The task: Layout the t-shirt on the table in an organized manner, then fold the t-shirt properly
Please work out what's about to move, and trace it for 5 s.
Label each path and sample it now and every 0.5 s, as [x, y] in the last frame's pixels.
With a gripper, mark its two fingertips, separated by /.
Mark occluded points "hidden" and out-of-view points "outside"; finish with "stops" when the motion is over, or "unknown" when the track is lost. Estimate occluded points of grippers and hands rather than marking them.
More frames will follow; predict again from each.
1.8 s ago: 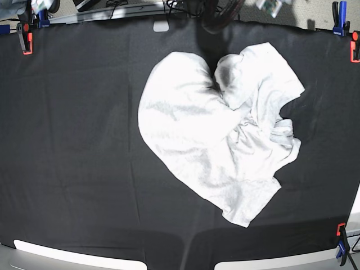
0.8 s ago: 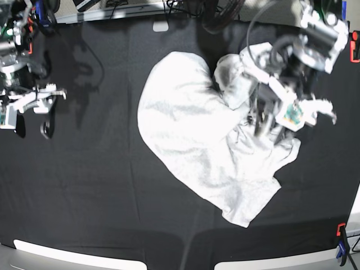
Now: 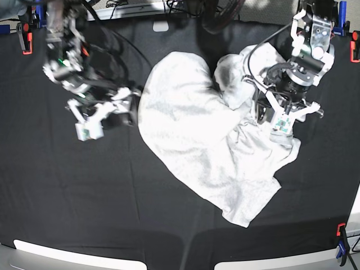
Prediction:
light grey t-shirt: [218, 128] [219, 128] [219, 128] [208, 125] [159, 103] [132, 91] [132, 90] [131, 90] [131, 87] [130, 83] [129, 83]
robot's left gripper: [274, 127]/[262, 121] [274, 127]/[262, 121] [274, 127]/[262, 121] [274, 127]/[262, 121] [270, 126]/[258, 121] [256, 115]/[244, 111] [240, 112]/[230, 110] [225, 95]/[218, 93] [212, 51]/[212, 51] [212, 36]/[212, 36] [219, 40]/[205, 32]
robot's right gripper: [133, 125]/[113, 128] [169, 117]/[150, 116] [147, 111]/[145, 111] [103, 96]/[102, 96] [10, 68]/[9, 68] outside outside [1, 65]/outside outside outside [59, 151]/[43, 155]

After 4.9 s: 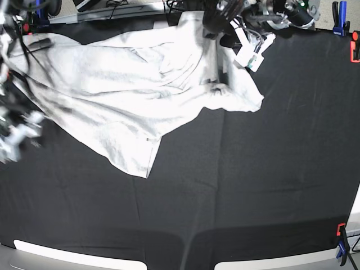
light grey t-shirt: [129, 83] [129, 83] [129, 83] [129, 83] [128, 85] [128, 86] [127, 86] [126, 86] [128, 88] [131, 96] [129, 104]
robot's left gripper: [219, 40]/[205, 32] [219, 40]/[205, 32] [219, 43]/[204, 35] [233, 70]/[216, 61] [250, 93]/[232, 86] [245, 125]/[229, 120] [239, 137]/[226, 136] [221, 112]/[210, 109] [216, 126]/[216, 125] [235, 152]/[235, 152] [254, 165]/[253, 164]
robot's right gripper: [38, 143]/[22, 145] [112, 172]/[97, 176] [123, 160]/[111, 163] [117, 159]/[117, 159] [47, 154]/[47, 154] [28, 120]/[27, 119] [28, 120]/[28, 120] [28, 120]/[28, 120] [27, 138]/[27, 138] [25, 168]/[25, 168] [5, 184]/[4, 184]

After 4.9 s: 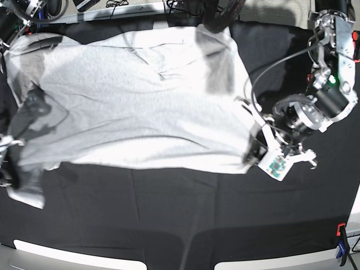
light grey t-shirt: [128, 104] [132, 107] [143, 125] [149, 139] [149, 146] [148, 145] [148, 143] [147, 137] stops
robot's left gripper: [247, 161]/[246, 161] [261, 169]/[260, 169] [272, 208]/[272, 208] [269, 219]/[269, 219] [272, 231]/[272, 231] [262, 229]/[261, 229] [262, 236]/[262, 236] [267, 221]/[258, 219] [246, 210]/[239, 207] [232, 171]/[223, 165] [234, 101]/[224, 93]
robot's right gripper: [16, 186]/[15, 186] [16, 176]/[16, 176] [43, 221]/[42, 221] [51, 233]/[50, 233] [47, 249]/[47, 248] [45, 251]/[45, 251] [44, 252]/[44, 252] [52, 247]/[39, 244] [57, 236]/[46, 234] [53, 174]/[42, 176] [69, 99]/[56, 107]

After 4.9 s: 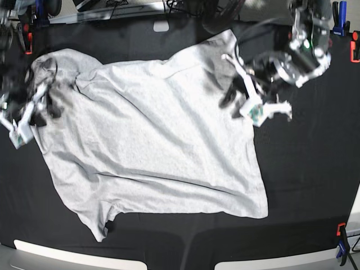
robot's left gripper: [232, 112]/[223, 104] [234, 65]/[224, 58] [232, 45]/[222, 37] [231, 41]/[221, 33] [231, 41]/[221, 33] [227, 37]/[217, 29] [227, 32]/[218, 23] [214, 38]/[206, 28] [215, 38]/[208, 29] [226, 47]/[221, 41] [233, 49]/[224, 40]
robot's right gripper: [59, 117]/[46, 124] [79, 62]/[66, 72] [80, 43]/[73, 55] [72, 48]/[66, 58] [67, 54]/[66, 55] [36, 40]/[36, 41] [21, 35]/[21, 36] stops

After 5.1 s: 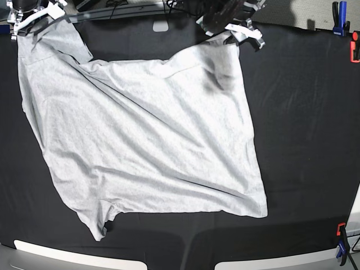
light grey t-shirt: [143, 131] [143, 131] [143, 131] [143, 131] [143, 131] [143, 131] [143, 131] [143, 131] [143, 131] [143, 131] [145, 124]
robot's left gripper: [236, 50]/[226, 40] [238, 54]/[228, 43] [235, 55]/[226, 45] [227, 52]/[219, 42] [219, 58]/[212, 44] [245, 100]/[236, 88] [219, 70]/[211, 56] [213, 59]/[207, 44] [212, 47]/[207, 33] [222, 49]/[219, 41] [236, 36]/[236, 35]
robot's right gripper: [22, 36]/[22, 37] [22, 36]/[22, 37] [22, 36]/[22, 37] [23, 35]/[23, 36] [24, 35]/[24, 35] [24, 35]/[23, 35] [24, 35]/[24, 35] [24, 35]/[24, 35] [24, 35]/[24, 35] [24, 35]/[24, 35] [25, 28]/[25, 28]

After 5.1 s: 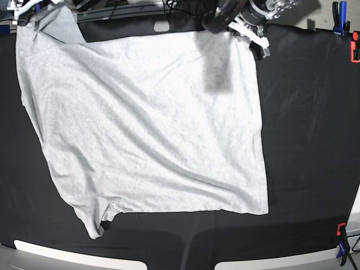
light grey t-shirt: [145, 122] [145, 126] [143, 134] [146, 139] [148, 146] [149, 155] stops
robot's left gripper: [238, 36]/[238, 36] [275, 65]/[274, 65] [280, 85]/[280, 85] [257, 98]/[257, 98] [259, 121]/[258, 121] [267, 132]/[266, 131] [278, 137]/[277, 137] [288, 143]/[281, 137] [253, 91]/[245, 83] [259, 100]/[253, 91] [263, 110]/[257, 102]
robot's right gripper: [22, 26]/[22, 27] [15, 37]/[15, 37] [27, 62]/[26, 63] [42, 115]/[41, 115] [43, 141]/[42, 141] [52, 163]/[51, 163] [58, 172]/[58, 172] [50, 178]/[34, 183] [85, 148]/[68, 158] [82, 131]/[66, 142] [81, 130]/[65, 140]

